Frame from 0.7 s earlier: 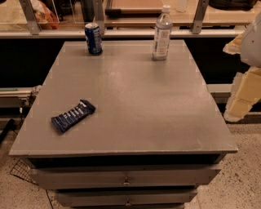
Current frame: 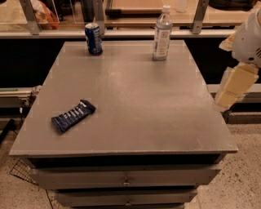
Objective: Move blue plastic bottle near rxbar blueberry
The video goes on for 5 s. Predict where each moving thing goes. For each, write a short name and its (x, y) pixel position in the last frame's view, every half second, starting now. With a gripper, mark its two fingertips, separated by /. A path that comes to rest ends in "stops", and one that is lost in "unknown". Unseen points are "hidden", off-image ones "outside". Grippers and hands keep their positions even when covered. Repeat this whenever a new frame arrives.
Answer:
clear plastic water bottle: (162, 36) (162, 36) (162, 36) (162, 36) (162, 36) (162, 36) (162, 36) (163, 35) (163, 35) (168, 31) (172, 28)
robot gripper: (217, 109)/(220, 46) (203, 91)/(215, 37) (188, 73)/(210, 29) (184, 70)/(207, 28) (171, 60)/(197, 27) (158, 52)/(180, 28) (153, 44)/(171, 28) (152, 41)/(166, 28) (150, 38)/(160, 29) (158, 35)/(164, 29) (164, 33)/(168, 28)

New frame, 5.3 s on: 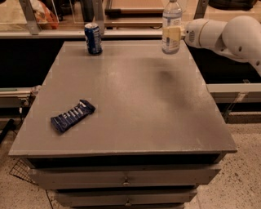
clear plastic water bottle: (171, 27) (173, 31) (170, 34) (164, 37) (152, 46) (136, 58) (119, 70) (113, 79) (111, 81) stops
robot gripper: (163, 33)/(168, 27) (165, 37)/(171, 29) (162, 40)/(169, 32) (157, 43)/(164, 35) (145, 53)/(153, 43) (129, 67)/(138, 55) (114, 80)/(123, 66) (107, 90)/(116, 73) (104, 91)/(114, 76) (104, 96)/(118, 74) (104, 101)/(121, 72)

